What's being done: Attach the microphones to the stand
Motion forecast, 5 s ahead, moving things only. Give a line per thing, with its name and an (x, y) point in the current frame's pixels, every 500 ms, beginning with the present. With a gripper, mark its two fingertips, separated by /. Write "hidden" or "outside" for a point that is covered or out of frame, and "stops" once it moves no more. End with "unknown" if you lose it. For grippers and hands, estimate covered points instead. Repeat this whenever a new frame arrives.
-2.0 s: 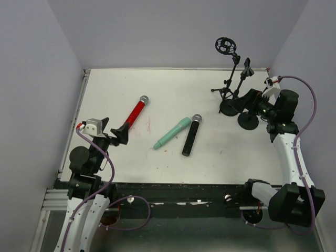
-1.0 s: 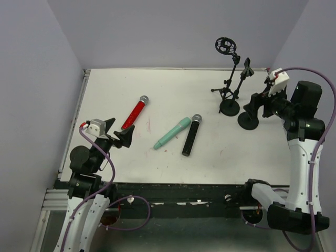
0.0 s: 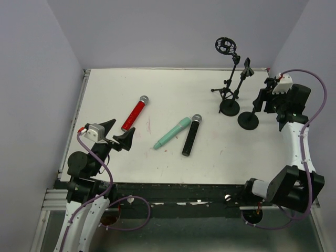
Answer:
black round-base microphone stand with clip: (256, 107) (255, 107) (251, 109) (234, 121) (225, 127) stops
robot's left gripper: (117, 119)/(135, 127) (117, 119)/(135, 127) (117, 119)/(135, 127) (119, 119)/(136, 127) (132, 120)/(146, 131) (161, 129)/(170, 143) (194, 126)/(202, 140) (222, 125)/(224, 134) (229, 127)/(230, 131) (221, 129)/(223, 139) (226, 115)/(230, 125)
robot's right gripper: (254, 102)/(270, 101) (255, 99)/(263, 97) (257, 97)/(257, 97) (238, 111)/(238, 111) (223, 122)/(224, 119) (222, 132)/(227, 120) (231, 126)/(240, 116) (234, 118)/(245, 111) stops

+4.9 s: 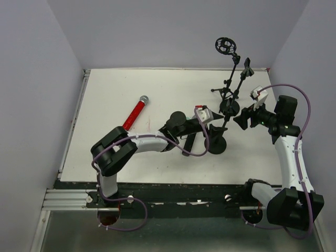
black round-base microphone stand with clip: (223, 128) (223, 128) (217, 126) (195, 112) (162, 98) (161, 102) (162, 104) stops
robot's left gripper: (224, 117)/(228, 128) (227, 119)/(230, 126) (228, 124)/(228, 124) (201, 106)/(201, 106) (155, 87)/(155, 87) (157, 92)/(164, 91) (153, 101)/(171, 102) (154, 110)/(164, 116) (159, 98)/(165, 105) (163, 95)/(166, 99) (165, 98)/(165, 98)

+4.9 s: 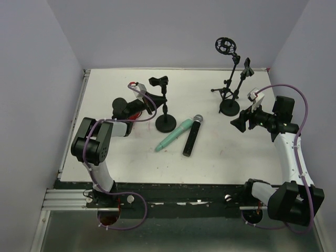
black round-base microphone stand with clip: (164, 107) (161, 97) (186, 121) (207, 139) (212, 138) stops
robot's left gripper: (166, 98)/(166, 98) (163, 91)/(163, 91) (188, 121)/(188, 121) (213, 130)/(213, 130) (218, 126)/(220, 128) (200, 126)/(211, 141) (169, 117)/(183, 123) (145, 99)/(160, 101) (134, 104)/(145, 107) (135, 106)/(144, 108) (135, 107)/(144, 109)

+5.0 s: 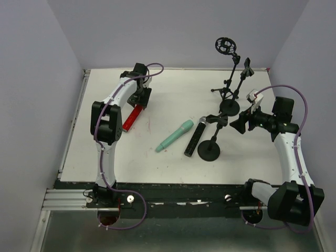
red glitter microphone: (135, 113) (135, 113) (135, 113) (131, 115) (132, 113) (145, 105) (177, 89) (209, 73) (218, 72) (225, 74) (226, 76)
robot's left gripper: (135, 107)/(144, 109) (136, 107)/(145, 109) (134, 109)/(143, 112) (127, 115)/(139, 117) (131, 121)/(136, 122) (132, 104)/(138, 104) (174, 96)/(178, 100) (215, 79)/(219, 84) (220, 81)/(224, 85) (227, 81)/(232, 86) (218, 71)/(225, 84)
robot's right gripper: (230, 123)/(239, 115) (230, 124)/(239, 116) (230, 125)/(239, 116) (230, 125)/(239, 116) (230, 125)/(239, 115) (235, 115)/(246, 105) (233, 100)/(240, 84) (218, 110)/(217, 95) (220, 111)/(216, 96) (215, 106)/(213, 100) (215, 109)/(213, 103)

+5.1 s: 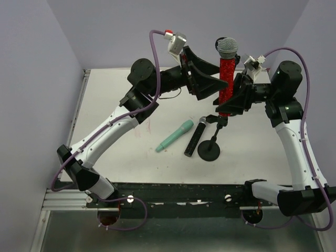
red glitter microphone: (226, 76) (226, 77) (226, 78) (213, 85) (182, 101) (179, 106) (186, 104) (193, 107) (205, 106) stops
robot's left gripper: (221, 69)/(228, 82) (227, 74)/(234, 84) (231, 74)/(234, 78) (218, 80)/(221, 85) (181, 98)/(184, 107) (185, 103)/(188, 111) (192, 100)/(195, 108) (199, 102)/(201, 110) (210, 102)/(213, 110) stops
robot's right gripper: (215, 109)/(213, 103) (215, 110)/(213, 104) (215, 110)/(212, 104) (221, 109)/(217, 96) (220, 100)/(225, 84) (222, 127)/(223, 106) (220, 127)/(220, 108) (220, 123)/(220, 113) (220, 125)/(220, 115) (220, 130)/(220, 113) (221, 124)/(221, 118)

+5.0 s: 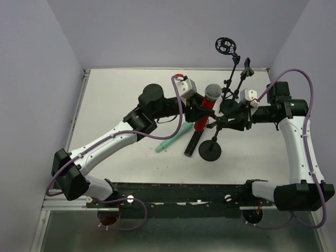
red glitter microphone: (207, 107) (210, 108) (212, 113) stops
robot's left gripper: (212, 102)/(215, 110) (215, 104)/(218, 111) (216, 109)/(219, 116) (217, 108)/(220, 116) (216, 107)/(220, 116) (198, 100)/(207, 119) (190, 130)/(197, 146) (203, 137)/(211, 153) (208, 136)/(216, 149) (213, 134)/(220, 143) (215, 134)/(222, 140)
robot's right gripper: (221, 124)/(221, 118) (221, 125)/(221, 118) (221, 125)/(221, 118) (221, 128)/(221, 116) (220, 134)/(220, 114) (220, 135)/(220, 116) (227, 133)/(231, 114) (227, 139)/(233, 122) (226, 136)/(233, 123) stops

